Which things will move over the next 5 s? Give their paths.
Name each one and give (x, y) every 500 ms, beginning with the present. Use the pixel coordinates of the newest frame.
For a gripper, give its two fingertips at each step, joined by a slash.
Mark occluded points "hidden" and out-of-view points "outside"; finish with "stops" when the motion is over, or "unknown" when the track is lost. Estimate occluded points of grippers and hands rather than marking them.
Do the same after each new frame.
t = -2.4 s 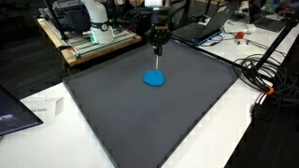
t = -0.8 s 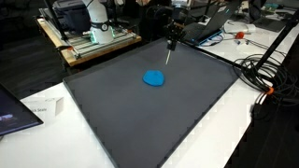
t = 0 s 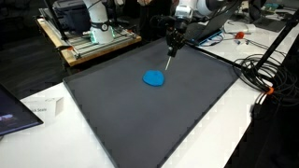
thin white stick: (169, 62) (167, 63) (167, 63) (169, 61) (170, 60) (166, 62) (163, 63) (160, 65) (156, 67) (154, 66) (152, 64)
gripper: (170, 55)/(172, 55) (168, 57)/(170, 58) (169, 56)/(171, 56) (170, 54)/(171, 55) (171, 53)/(172, 53) (166, 55)/(168, 55) (162, 57)/(164, 57) (158, 60)/(161, 59) (154, 63)/(156, 62) (151, 63)/(153, 62) (149, 61)/(151, 59)

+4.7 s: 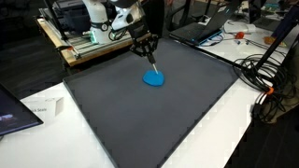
thin white stick: (153, 65) (152, 64) (151, 62) (149, 60) (148, 57) (149, 50) (148, 43) (147, 39) (155, 46) stops
gripper: (150, 62)/(152, 61) (148, 60)/(150, 59) (146, 60)/(148, 59) (145, 58)/(147, 57) (145, 51)/(147, 50) (147, 43)/(149, 42) (146, 36)/(148, 36) (146, 31)/(148, 31) (155, 39)/(157, 39) (160, 44)/(162, 44) (156, 43)/(158, 43)

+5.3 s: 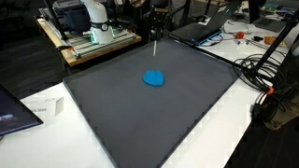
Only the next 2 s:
thin white stick: (155, 46) (156, 40) (156, 35) (151, 35) (150, 33)
gripper: (155, 40)/(157, 39) (156, 30)/(159, 29) (154, 27)/(156, 27) (149, 28)/(151, 28) (149, 26)/(151, 25)

